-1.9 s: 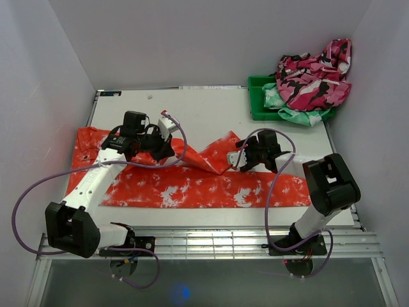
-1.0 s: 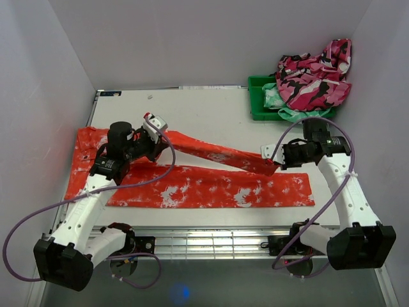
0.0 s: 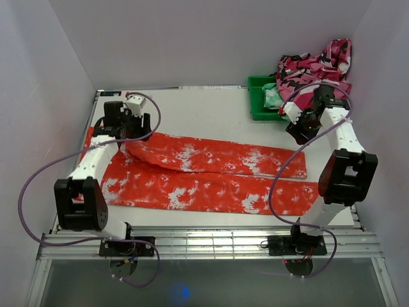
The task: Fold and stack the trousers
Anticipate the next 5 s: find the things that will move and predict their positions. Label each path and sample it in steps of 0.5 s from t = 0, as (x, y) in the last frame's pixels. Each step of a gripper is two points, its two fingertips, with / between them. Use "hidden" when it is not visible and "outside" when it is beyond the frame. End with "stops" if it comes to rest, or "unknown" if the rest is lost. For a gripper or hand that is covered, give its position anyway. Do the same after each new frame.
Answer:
robot's left gripper: (139, 130)/(153, 133) (150, 147)/(155, 148) (150, 130)/(165, 130) (115, 157)/(132, 160) (102, 199)/(115, 200) (85, 169)/(101, 171) (99, 166)/(111, 163) (101, 172)/(112, 171) (101, 172)/(115, 172) (102, 184)/(115, 185) (104, 193)/(116, 192)
robot's right gripper: (298, 144)/(303, 134) (290, 163)/(293, 158) (288, 138)/(300, 126) (289, 196)/(296, 185) (291, 204)/(298, 195) (282, 151)/(289, 143) (266, 148)/(272, 142) (290, 154)/(295, 150) (296, 172)/(302, 165) (296, 207)/(301, 200) (296, 206)/(300, 202)

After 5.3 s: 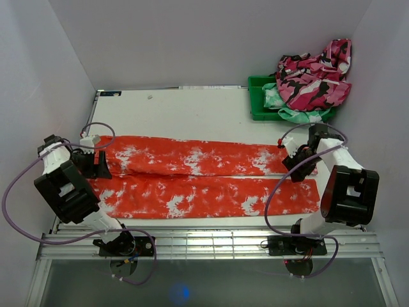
red and white tie-dye trousers: (183, 178) (183, 178) (183, 178) (183, 178) (183, 178) (183, 178) (183, 178) (183, 177) (184, 166) (185, 174) (185, 182)
robot's left gripper: (97, 177)/(111, 177) (72, 116)/(91, 120) (77, 114)/(90, 118) (88, 124)/(97, 132) (97, 135)/(103, 144) (102, 127)/(108, 137) (109, 130)/(113, 138) (112, 136)/(112, 136) (103, 116)/(103, 116) (84, 142)/(84, 142) (99, 190)/(99, 190)
robot's right gripper: (293, 181)/(299, 174) (291, 134)/(303, 117) (300, 143)/(307, 132) (301, 158)/(305, 147) (303, 154)/(303, 154) (303, 154)/(303, 154) (303, 155)/(303, 155) (303, 150)/(303, 150) (313, 131)/(313, 131) (319, 168)/(319, 168) (304, 214)/(304, 214)

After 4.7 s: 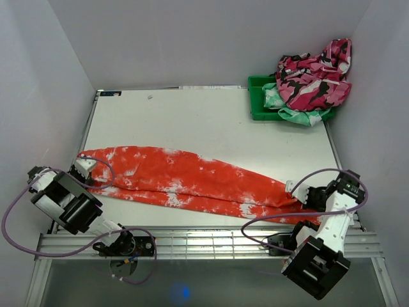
robot's left gripper: (95, 180)/(95, 180) (98, 188)/(98, 188) (82, 166)/(82, 166) (93, 191)/(93, 191) (94, 190)/(94, 190) (91, 189)/(99, 194) (91, 170)/(102, 181) (110, 171)/(120, 183) (110, 170)/(121, 181) stops
robot's right gripper: (308, 203)/(308, 203) (306, 208)/(306, 208) (318, 187)/(318, 187) (311, 212)/(311, 212) (312, 206)/(314, 202) (342, 183)/(351, 162) (331, 181)/(340, 173) (317, 189)/(325, 190) (317, 183)/(317, 183) (314, 187)/(320, 185) (320, 196)/(330, 194)

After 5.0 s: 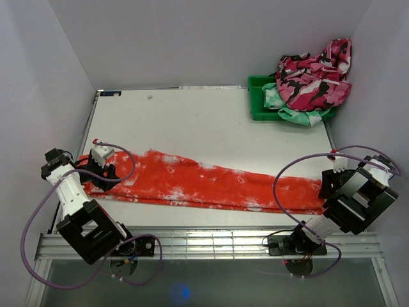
red and white tie-dye trousers: (189, 183) (189, 183) (192, 182) (192, 182) (192, 182) (192, 182) (192, 182) (192, 184) (194, 184) (194, 182) (194, 176)
robot's left gripper: (110, 169)/(121, 179) (111, 170)/(122, 179) (106, 178)/(121, 185) (91, 186)/(109, 193) (82, 188)/(101, 195) (80, 189)/(99, 195) (79, 189)/(99, 194) (82, 189)/(101, 195) (108, 180)/(116, 188) (139, 195)/(142, 201) (140, 180)/(144, 186)
robot's right gripper: (319, 196)/(329, 194) (315, 201)/(319, 201) (323, 194)/(323, 194) (322, 196)/(323, 196) (323, 195)/(323, 195) (323, 196)/(323, 196) (325, 196)/(326, 196) (325, 202)/(334, 201) (294, 185)/(297, 179) (262, 207)/(263, 203) (260, 195)/(261, 191)

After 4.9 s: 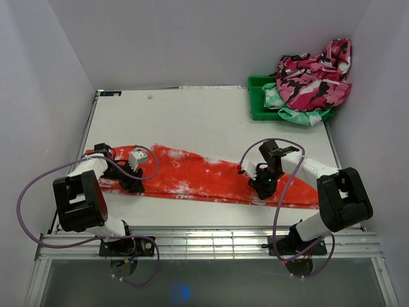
robot's left gripper: (141, 185)/(145, 190) (147, 178)/(149, 186) (153, 185)/(154, 193) (155, 187)/(155, 189) (154, 186)/(154, 186) (154, 187)/(154, 187) (155, 187)/(155, 187) (155, 186)/(155, 186) (154, 186)/(154, 186) (154, 196)/(154, 196) (151, 191)/(153, 200)
robot's right gripper: (261, 198)/(261, 195) (251, 189)/(251, 184) (243, 194)/(244, 190) (243, 191)/(243, 191) (243, 188)/(243, 188) (243, 192)/(244, 188) (246, 199)/(247, 194) (246, 198)/(247, 195) (247, 194)/(247, 194) (250, 199)/(250, 199) (250, 199)/(250, 199)

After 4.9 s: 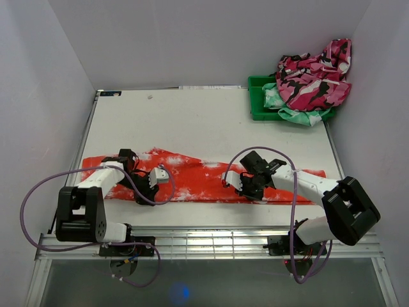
red and white tie-dye trousers: (193, 180) (193, 180) (193, 180) (193, 180) (194, 181) (198, 186) stops
robot's left gripper: (154, 198)/(155, 204) (133, 179)/(138, 183) (123, 178)/(132, 187) (148, 145)/(155, 155) (157, 159)/(157, 159) (159, 177)/(159, 177) (161, 180)/(161, 180) (145, 145)/(151, 151) (150, 149)/(158, 154) (150, 162)/(157, 167) (151, 162)/(158, 166)
robot's right gripper: (249, 199)/(249, 199) (250, 199)/(250, 199) (250, 204)/(252, 184) (216, 169)/(221, 153) (197, 152)/(202, 144) (187, 150)/(191, 146) (183, 175)/(184, 173) (186, 178)/(186, 178) stops

